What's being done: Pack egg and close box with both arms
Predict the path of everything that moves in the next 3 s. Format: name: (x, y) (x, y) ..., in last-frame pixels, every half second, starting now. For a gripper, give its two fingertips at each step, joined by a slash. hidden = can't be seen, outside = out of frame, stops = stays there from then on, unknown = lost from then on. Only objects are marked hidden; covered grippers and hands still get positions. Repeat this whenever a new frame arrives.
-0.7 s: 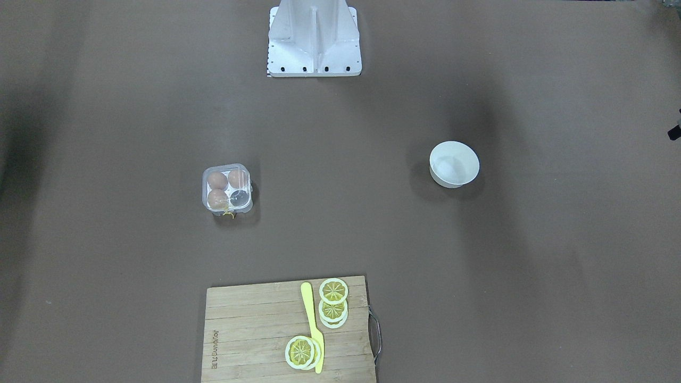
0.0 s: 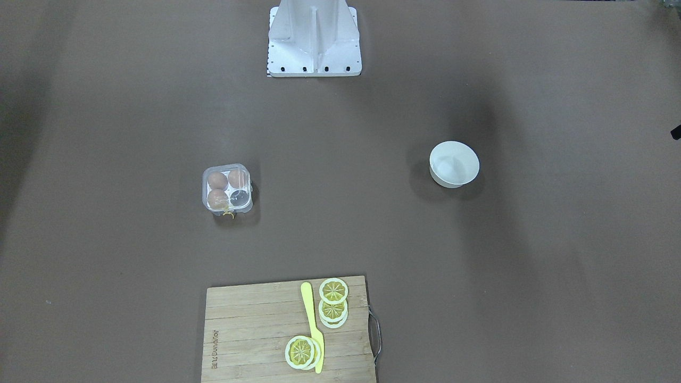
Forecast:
robot's left gripper: outside/(674, 138) outside/(679, 137) outside outside outside stops

